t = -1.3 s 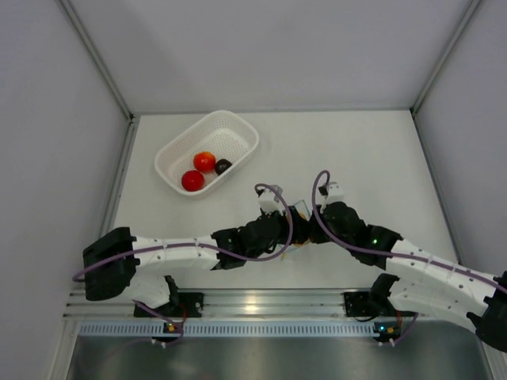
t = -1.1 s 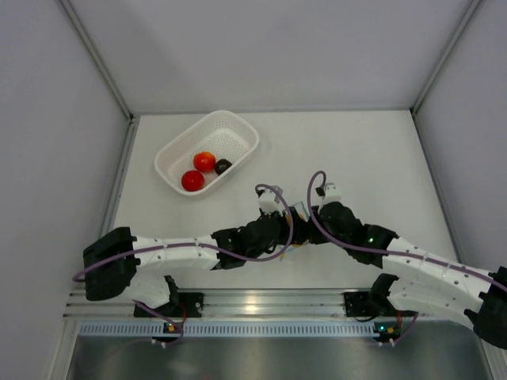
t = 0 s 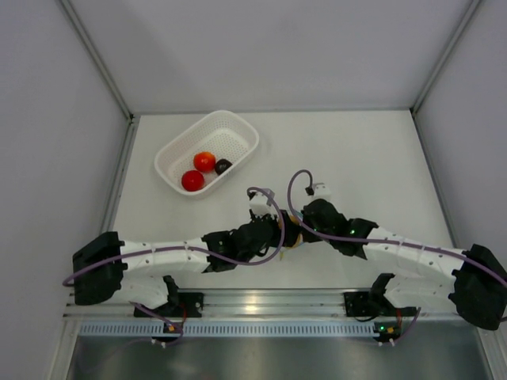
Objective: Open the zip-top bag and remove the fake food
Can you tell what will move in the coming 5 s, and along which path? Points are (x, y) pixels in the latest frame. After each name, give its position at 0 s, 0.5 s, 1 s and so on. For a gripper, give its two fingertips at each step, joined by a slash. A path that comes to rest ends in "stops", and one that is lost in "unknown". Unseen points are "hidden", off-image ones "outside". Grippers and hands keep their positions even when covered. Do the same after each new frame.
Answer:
clear zip-top bag with blue seal: (293, 230) (295, 233) (296, 235) (298, 235) (300, 230) (305, 224) (314, 219) (322, 215) (330, 201) (333, 183) (327, 175)
yellow fake fruit: (293, 232) (293, 234) (295, 234) (296, 233) (286, 223) (256, 198) (238, 174) (219, 150) (207, 145) (203, 146) (202, 145)
robot's left gripper: (283, 225)/(301, 228) (283, 225)/(299, 228) (284, 225)/(300, 228) (286, 225)/(301, 227) (281, 219)/(296, 220) (239, 192)/(254, 188) (210, 147)/(224, 139) (208, 136)/(221, 128) (200, 128)/(221, 115) (180, 177)/(203, 165) (161, 203)/(189, 195)
robot's right gripper: (300, 229)/(301, 229) (301, 230)/(302, 230) (302, 230)/(302, 230) (304, 229)/(305, 229) (308, 225)/(308, 225) (313, 214)/(313, 214) (318, 215)/(318, 215) (332, 208)/(332, 208) (344, 191)/(344, 191) (352, 169)/(352, 169) (328, 159)/(343, 153)

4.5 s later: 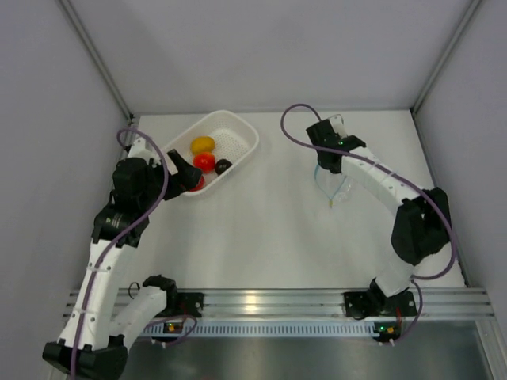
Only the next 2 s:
clear zip-top bag with blue seal: (334, 182) (326, 175) (325, 170) stops
robot's left gripper: (176, 181)/(200, 171) (159, 203)/(187, 195) (144, 204)/(174, 195) (130, 213)/(162, 209) (136, 222)/(168, 219)
robot's right gripper: (350, 166)/(350, 166) (325, 155)/(345, 148) (354, 159)/(390, 158) (387, 198)/(423, 199) (379, 201)/(414, 200)

